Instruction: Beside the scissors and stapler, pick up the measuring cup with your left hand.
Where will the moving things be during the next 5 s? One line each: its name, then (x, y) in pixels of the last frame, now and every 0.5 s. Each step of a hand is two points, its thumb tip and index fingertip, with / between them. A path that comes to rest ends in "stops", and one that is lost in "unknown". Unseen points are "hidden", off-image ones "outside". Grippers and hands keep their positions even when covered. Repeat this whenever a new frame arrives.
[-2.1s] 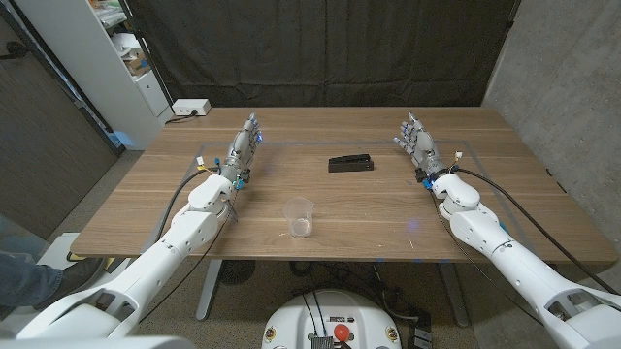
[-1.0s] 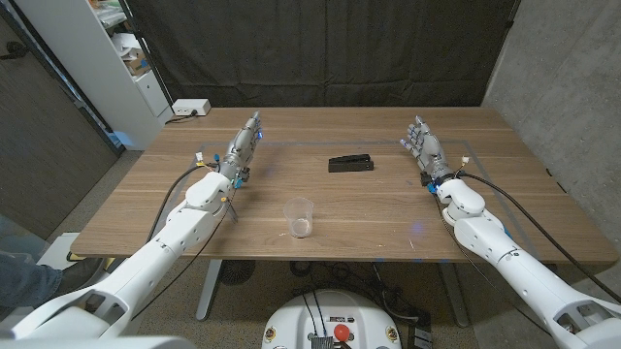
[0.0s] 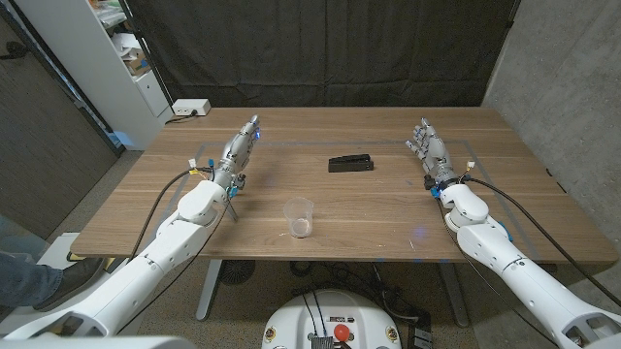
left robot hand: (250, 124)/(256, 115) (249, 127)/(254, 118) (248, 130)/(252, 120) (250, 133)/(253, 122) (259, 134)/(255, 125) (261, 137)/(255, 128) (260, 142)/(252, 132) (262, 146)/(253, 135) (266, 150)/(257, 137) (272, 157)/(261, 142) (276, 164)/(264, 148)
right robot hand: (429, 128)/(424, 118) (431, 128)/(425, 118) (429, 127)/(424, 118) (429, 127)/(424, 117) (433, 126)/(427, 117) (434, 125)/(429, 116) (434, 125)/(428, 116) (435, 125)/(429, 115) (439, 124)/(434, 114) (443, 125)/(437, 115) (447, 126)/(440, 115)

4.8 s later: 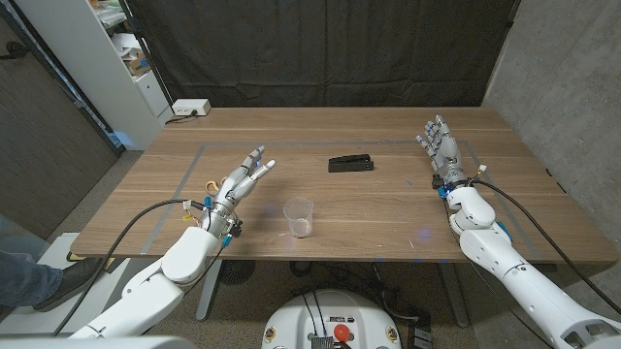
left robot hand: (275, 162)/(263, 146) (278, 168)/(266, 151) (282, 174)/(268, 155) (284, 178)/(269, 159) (287, 181)/(269, 161) (290, 187)/(269, 164) (296, 194)/(273, 167) (300, 200)/(276, 172) (305, 205)/(280, 177) (310, 210)/(284, 181) (314, 211)/(289, 181)
right robot hand: (445, 126)/(439, 115) (448, 126)/(442, 115) (451, 126)/(445, 115) (454, 128)/(448, 117) (455, 129)/(449, 118) (455, 127)/(449, 116) (456, 126)/(451, 115) (457, 127)/(452, 116) (459, 128)/(454, 117) (461, 132)/(456, 120) (463, 135)/(458, 124)

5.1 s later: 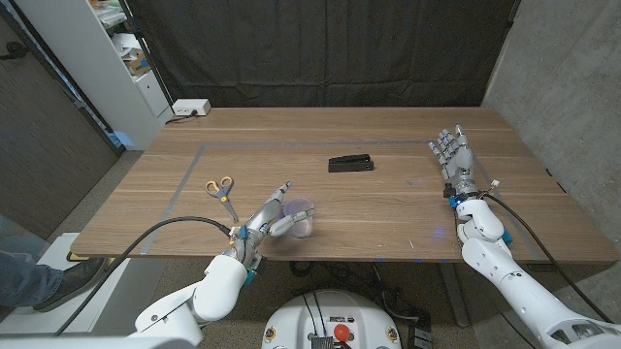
clear plastic measuring cup: (299, 217) (299, 217) (301, 218) (304, 218) (306, 215) (304, 210) (303, 207) (303, 206) (302, 199) (300, 192) (299, 184)
left robot hand: (314, 211)/(290, 181) (317, 214)/(292, 184) (320, 217)/(295, 187) (321, 218)/(299, 189) (323, 216)/(303, 191) (319, 208)/(306, 185) (318, 203)/(309, 182) (317, 201)/(310, 181) (317, 195)/(310, 174) (317, 188)/(310, 166) (316, 180)/(310, 158)
right robot hand: (463, 136)/(458, 125) (465, 138)/(460, 126) (467, 138)/(462, 126) (468, 139)/(463, 128) (470, 140)/(465, 129) (473, 139)/(468, 127) (473, 137)/(468, 126) (472, 135)/(467, 124) (472, 133)/(467, 121) (472, 131)/(467, 118) (473, 129)/(468, 115)

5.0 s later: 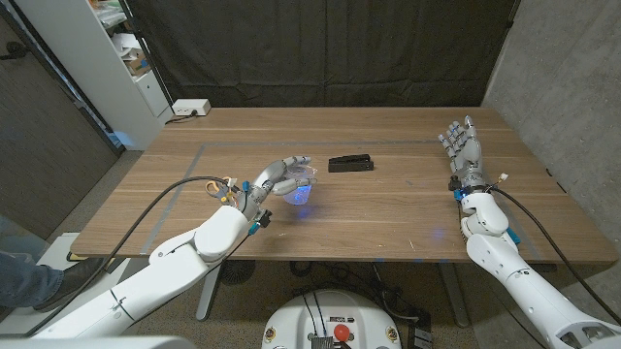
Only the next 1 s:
clear plastic measuring cup: (299, 184) (300, 174) (301, 163)
left robot hand: (316, 180)/(310, 158) (315, 171)/(310, 148) (317, 162)/(314, 138)

